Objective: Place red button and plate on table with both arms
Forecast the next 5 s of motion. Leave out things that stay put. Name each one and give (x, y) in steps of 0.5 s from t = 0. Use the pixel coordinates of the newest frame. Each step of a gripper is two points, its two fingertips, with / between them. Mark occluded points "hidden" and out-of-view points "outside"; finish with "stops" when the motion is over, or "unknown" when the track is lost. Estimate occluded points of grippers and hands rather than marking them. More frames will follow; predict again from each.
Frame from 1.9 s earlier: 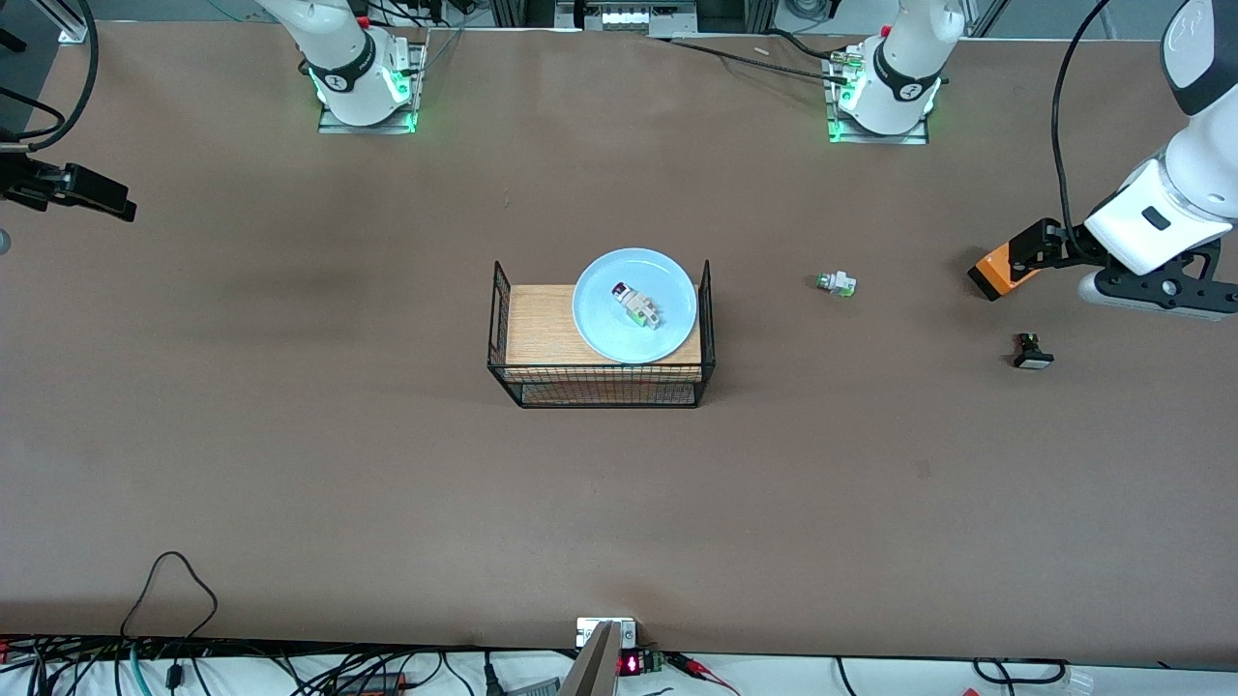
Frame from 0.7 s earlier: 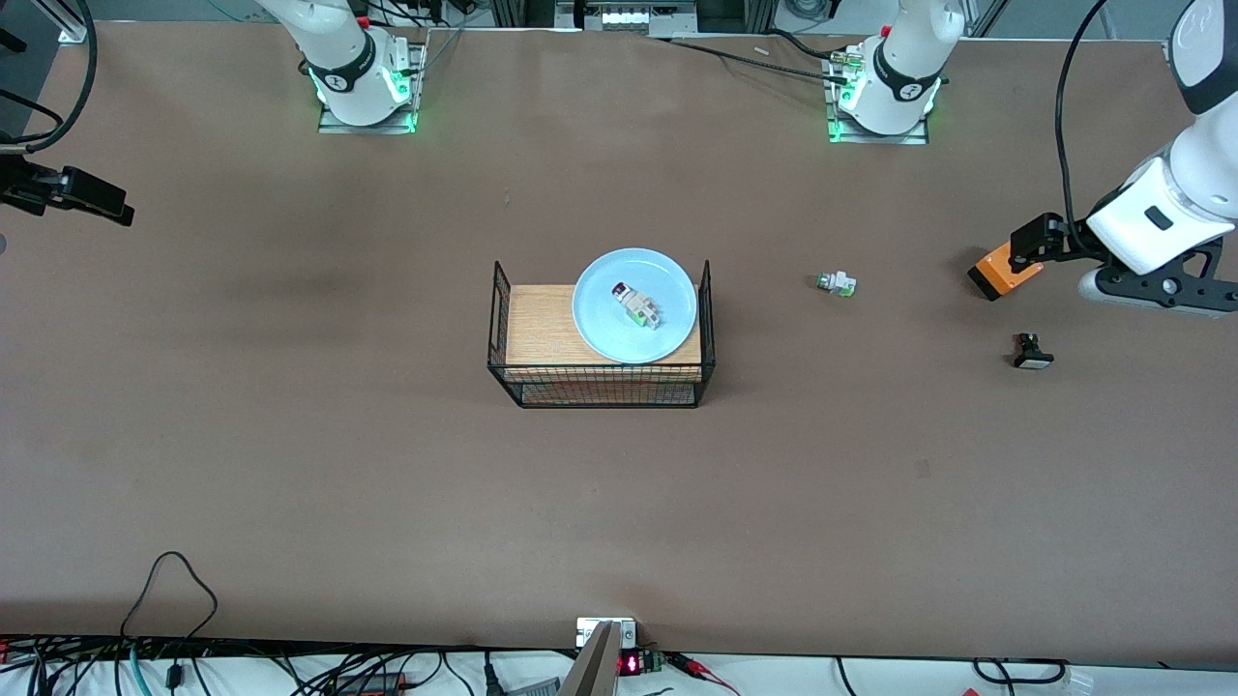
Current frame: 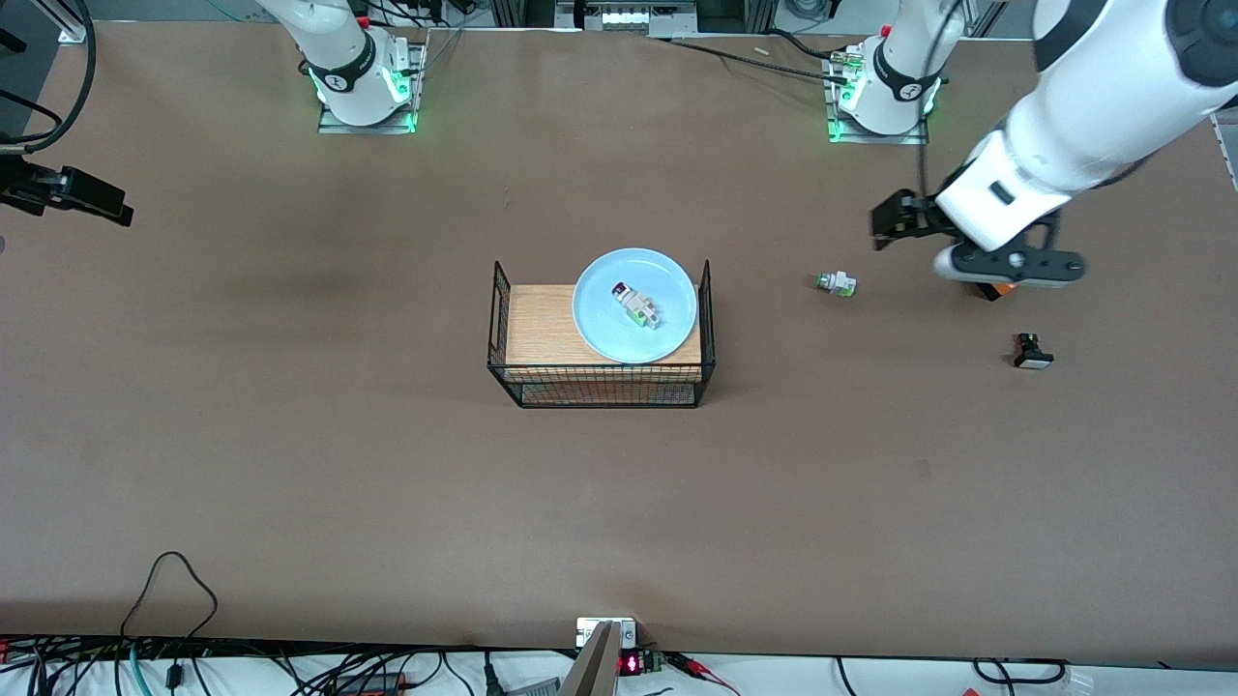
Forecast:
red button with white body: (636, 305) (636, 305) (636, 305) (636, 305) hidden hidden (851, 305) (896, 328) (925, 352) (898, 356) (886, 358)
robot's left gripper: (875, 244)/(947, 249) (728, 279)/(793, 278) (629, 282)/(686, 263) (612, 317)/(663, 295) (629, 320)/(648, 311) (652, 305)/(671, 296) (791, 316)/(814, 311) (888, 354)/(911, 354) (917, 374)/(938, 376) (891, 372)/(909, 374) (867, 367)/(899, 370)
robot's right gripper: (45, 208)/(126, 219) (46, 209)/(127, 219) (51, 210)/(132, 219) (60, 216)/(140, 226) (98, 232)/(174, 238) (128, 229)/(204, 240) (267, 200)/(324, 243) (364, 207)/(402, 261) (454, 223)/(481, 279) (512, 247)/(536, 301) (557, 258)/(582, 308)

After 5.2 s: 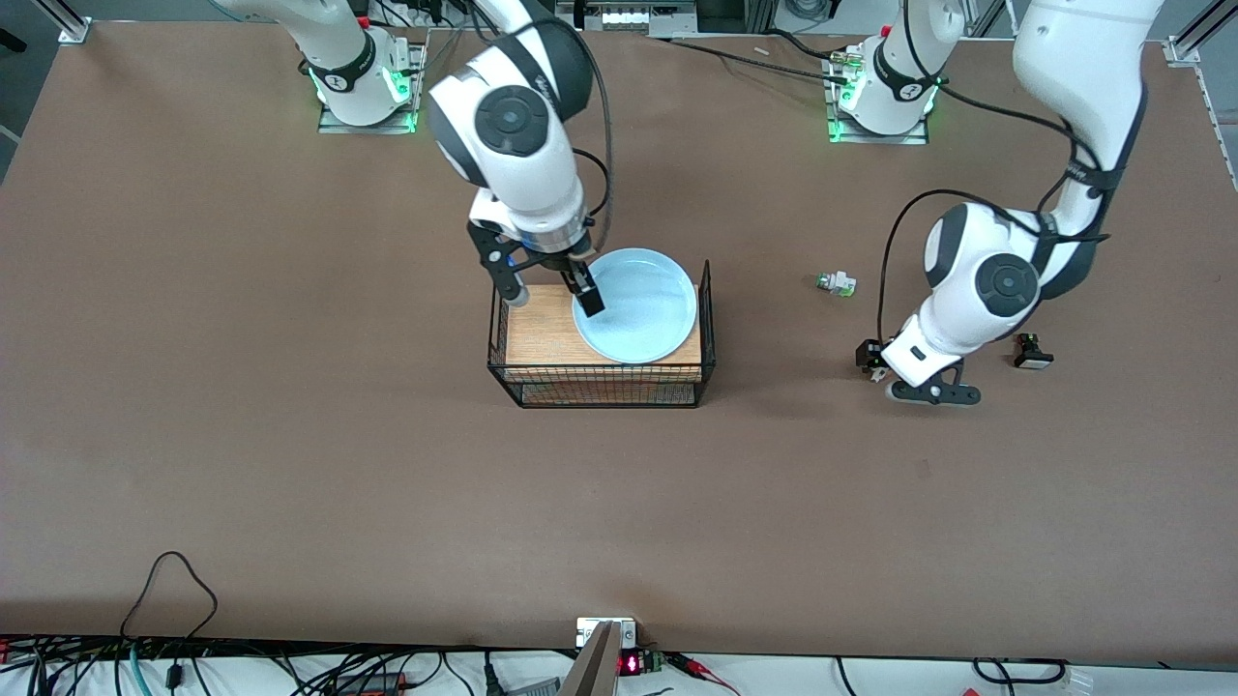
light blue plate: (634, 305) (634, 305) (632, 309) (630, 313) (622, 296) (599, 250) (545, 240) (454, 254) (364, 268) (323, 304) (311, 352)
robot's left gripper: (865, 368)/(908, 372) (902, 346)/(968, 352) (968, 311)/(1047, 322) (1019, 281)/(1098, 289) (1025, 272)/(1104, 279) (1066, 272)/(1145, 277) (1088, 274)/(1167, 275) stops
robot's right gripper: (564, 261)/(590, 308) (569, 263)/(597, 306) (574, 272)/(593, 302) (597, 277)/(600, 281) (592, 243)/(593, 245) (569, 196)/(569, 198) (525, 131)/(526, 132) (355, 107)/(357, 108) (252, 221)/(254, 222) (271, 305)/(272, 306) (241, 353)/(243, 353)

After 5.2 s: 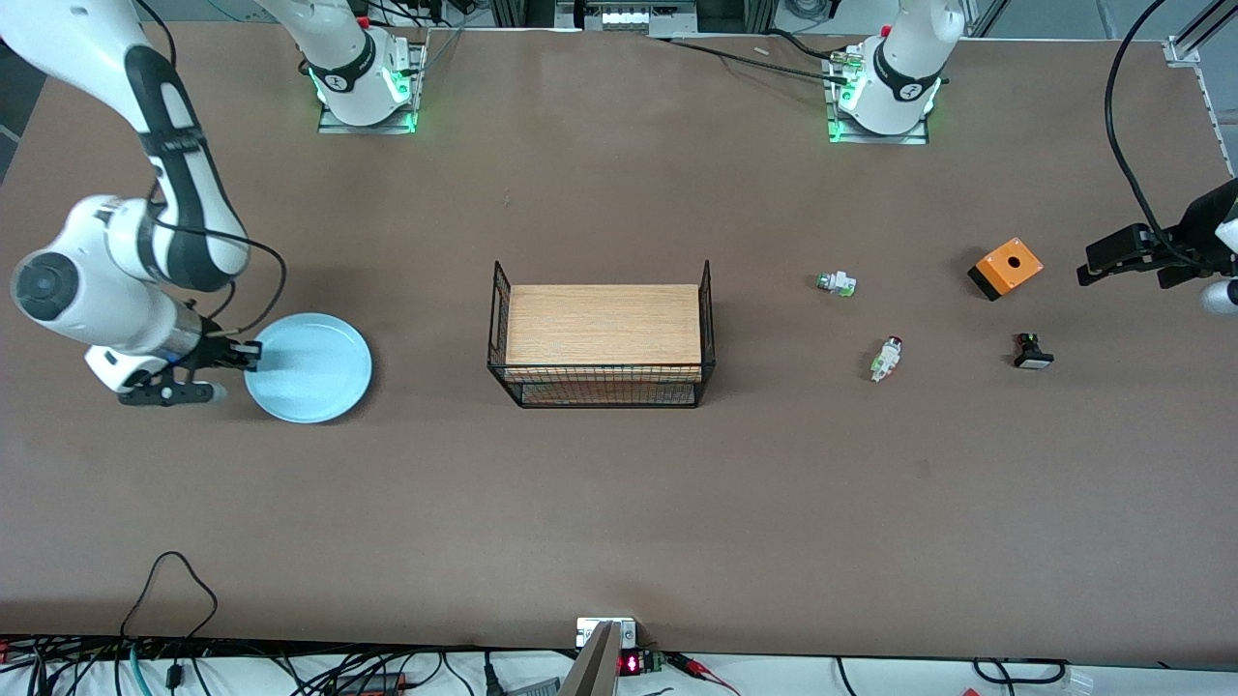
light blue plate: (308, 367) (320, 378) (332, 388) stops
robot's left gripper: (1082, 279)/(1157, 282) (1052, 277)/(1127, 284) (1017, 277)/(1090, 288) (993, 290)/(1067, 297) (985, 280)/(1059, 287) (985, 278)/(1058, 284) (984, 279)/(1057, 285) (980, 281)/(1053, 287) stops
robot's right gripper: (250, 367)/(251, 367) (277, 387)/(278, 387) (286, 397)/(287, 397) (281, 401)/(292, 399) (259, 407)/(304, 401) (261, 406)/(312, 399) (224, 386)/(281, 377) (153, 337)/(222, 338) (92, 268)/(170, 283) (93, 211)/(175, 216) (103, 198)/(185, 201)

